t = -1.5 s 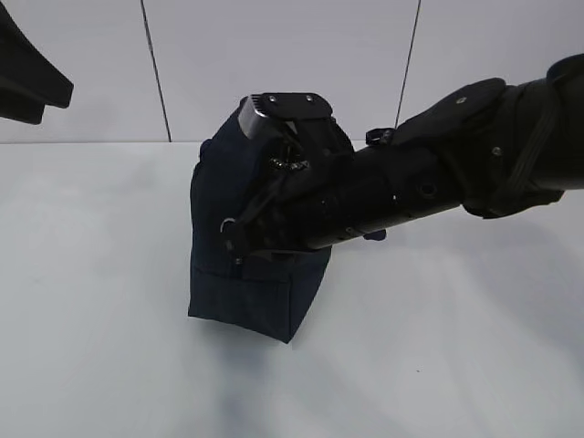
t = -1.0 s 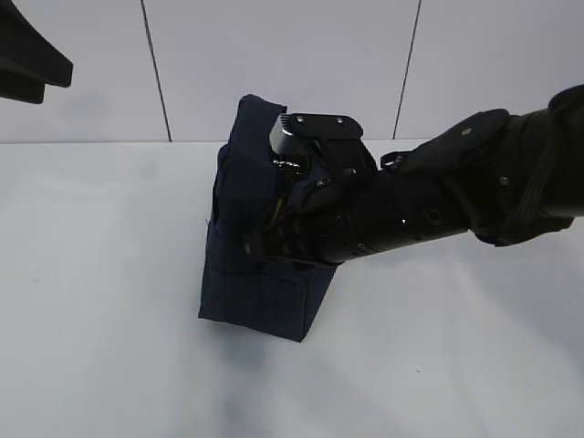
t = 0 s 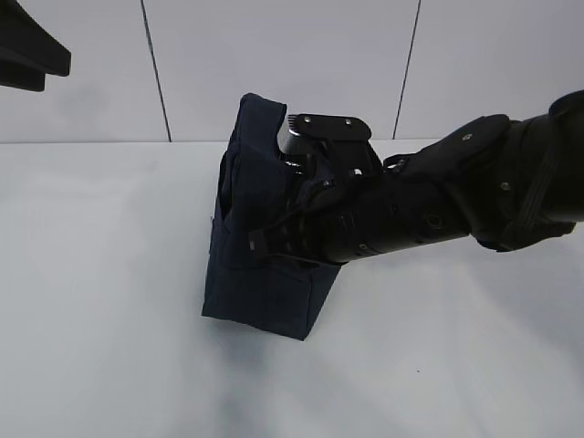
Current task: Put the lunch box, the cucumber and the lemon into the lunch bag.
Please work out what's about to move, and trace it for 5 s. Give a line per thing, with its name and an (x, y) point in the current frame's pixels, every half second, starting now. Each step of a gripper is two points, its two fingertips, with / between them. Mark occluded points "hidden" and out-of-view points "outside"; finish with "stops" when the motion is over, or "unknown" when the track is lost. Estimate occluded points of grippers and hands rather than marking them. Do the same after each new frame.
navy lunch bag: (274, 219) (275, 216) (277, 213) (278, 210) (261, 244) (230, 297) (213, 313) (211, 297) (215, 282) (222, 265) (223, 259)
robot's left gripper: (68, 77)/(86, 62) (68, 76)/(86, 62) (69, 77)/(87, 63) (69, 76)/(87, 62) (69, 76)/(87, 62) (69, 76)/(87, 62) (69, 75)/(87, 61) (67, 74)/(85, 60) (60, 92)/(79, 81) (97, 131)/(112, 122) (150, 184)/(164, 180)
robot's right gripper: (271, 241)/(272, 241) (283, 223)/(284, 223) (258, 235)/(258, 235) (266, 270)/(266, 269) (241, 221)/(242, 221) (194, 292)/(194, 292) (187, 299)/(187, 298) (192, 250)/(193, 249) (190, 221)/(190, 221) (204, 196)/(204, 196) (201, 187)/(201, 187)

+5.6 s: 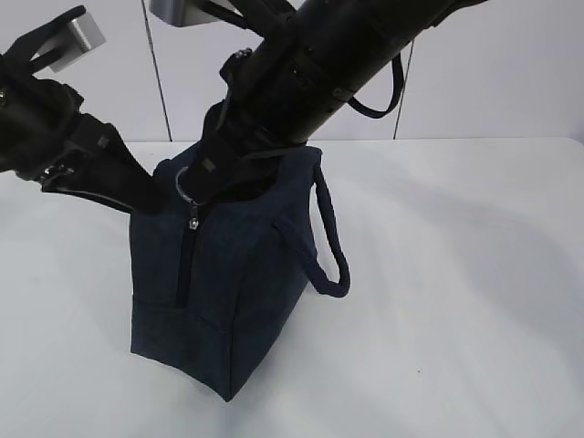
navy lunch bag: (222, 258) (222, 257) (222, 253) (224, 248) (227, 244) (230, 239) (231, 232) (233, 222) (234, 217) stops
robot's left gripper: (166, 203)/(180, 201) (181, 208)/(182, 208) (182, 207)/(182, 207) (186, 202)/(186, 202) (186, 200)/(186, 200) (189, 190)/(189, 190) (193, 183)/(193, 182) (193, 201)/(193, 201) (201, 180)/(201, 180) (205, 169)/(205, 168) (206, 171)/(206, 171)
robot's right gripper: (197, 186)/(197, 185) (197, 185)/(197, 185) (193, 172)/(194, 171) (204, 145)/(205, 144) (202, 136)/(203, 136) (223, 155)/(224, 154) (224, 148)/(225, 147) (223, 138)/(223, 138) (207, 130)/(207, 130) (204, 104)/(204, 104) (209, 103)/(209, 103)

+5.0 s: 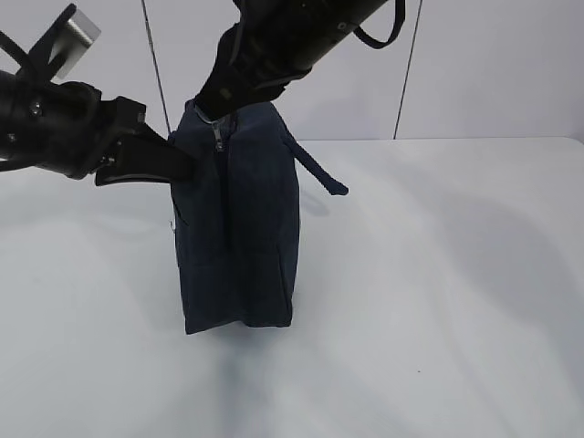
navy lunch bag: (235, 213) (203, 207) (198, 208) (193, 215) (193, 214) (193, 210) (192, 209) (185, 203) (180, 202) (171, 203) (169, 205)
robot's left gripper: (206, 171)/(206, 171) (187, 143)/(187, 143) (185, 145)/(185, 145) (180, 158)/(180, 158) (174, 167)/(174, 167) (172, 162)/(172, 162) (171, 161)/(172, 161) (160, 145)/(162, 145) (155, 144)/(162, 143) (135, 139)/(150, 137) (116, 163)/(132, 161)
robot's right gripper: (209, 104)/(209, 104) (205, 104)/(205, 104) (201, 104)/(202, 104) (182, 143)/(183, 142) (187, 110)/(187, 110) (181, 91)/(181, 91) (177, 90)/(178, 90) (171, 101)/(172, 101) (159, 105)/(160, 105) (153, 121)/(153, 121) (147, 122)/(148, 122)

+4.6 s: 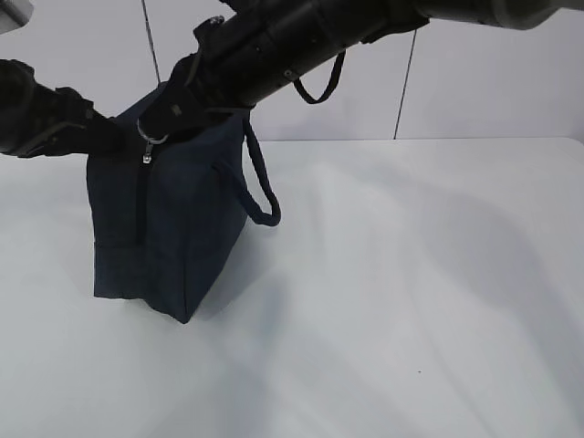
navy lunch bag: (168, 203) (169, 206) (170, 208) (171, 206) (169, 203) (166, 211) (163, 219) (160, 229) (160, 252) (163, 264) (158, 269)
robot's left gripper: (119, 142)/(135, 140) (120, 172)/(136, 170) (125, 185)/(140, 184) (132, 185)/(132, 185) (132, 183)/(133, 183) (136, 188)/(137, 188) (134, 198)/(135, 198) (127, 212)/(127, 212) (129, 218)/(129, 218) (142, 232)/(143, 232) (138, 242)/(138, 242)
robot's right gripper: (152, 124)/(153, 124) (147, 122)/(148, 122) (147, 122)/(148, 121) (142, 114)/(143, 114) (138, 83)/(139, 83) (143, 64)/(143, 64) (160, 87)/(161, 87) (183, 92)/(183, 92) (188, 87)/(189, 86) (187, 99)/(187, 99) (194, 106)/(195, 106)

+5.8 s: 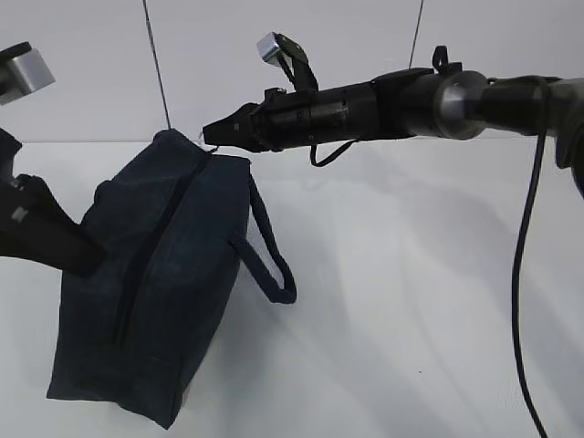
navy lunch bag: (151, 277) (148, 280) (148, 276) (150, 255) (145, 248) (141, 246) (139, 246) (138, 248) (137, 249) (139, 249) (136, 235)
robot's left gripper: (116, 260)/(116, 260) (103, 267)/(103, 267) (105, 256)/(105, 256) (109, 216)/(115, 217) (98, 183)/(129, 186) (116, 84)/(148, 83) (168, 99)/(196, 97) (188, 132)/(210, 131) (195, 129)/(204, 129) (206, 133)/(207, 133) (202, 118)/(203, 118)
robot's right gripper: (215, 134)/(215, 134) (218, 147)/(219, 147) (221, 152)/(221, 152) (235, 119)/(235, 119) (240, 117)/(240, 117) (240, 117)/(240, 117) (240, 119)/(240, 119) stops

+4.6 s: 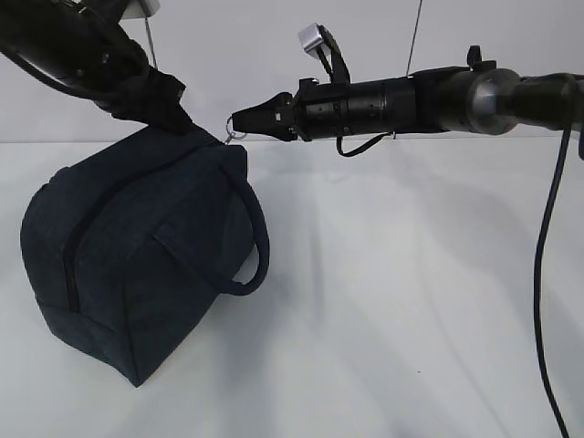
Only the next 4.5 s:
navy lunch bag: (139, 249) (135, 233) (129, 215) (128, 209) (131, 213) (144, 222) (161, 224) (165, 220) (162, 220) (159, 219)
robot's left gripper: (206, 133)/(207, 133) (202, 117)/(202, 117) (198, 98)/(199, 98) (194, 90)/(195, 90) (195, 91)/(196, 91) (219, 113)/(219, 113) (236, 108)/(237, 108) (217, 110)/(243, 104) (118, 85)/(148, 84) outside/(28, 45)
robot's right gripper: (241, 122)/(241, 122) (241, 123)/(241, 123) (243, 125)/(243, 125) (241, 124)/(241, 124) (245, 121)/(259, 120) (278, 128)/(292, 123) (316, 125)/(332, 117) (346, 116)/(370, 110) (352, 64)/(385, 59) (380, 95)/(423, 79)

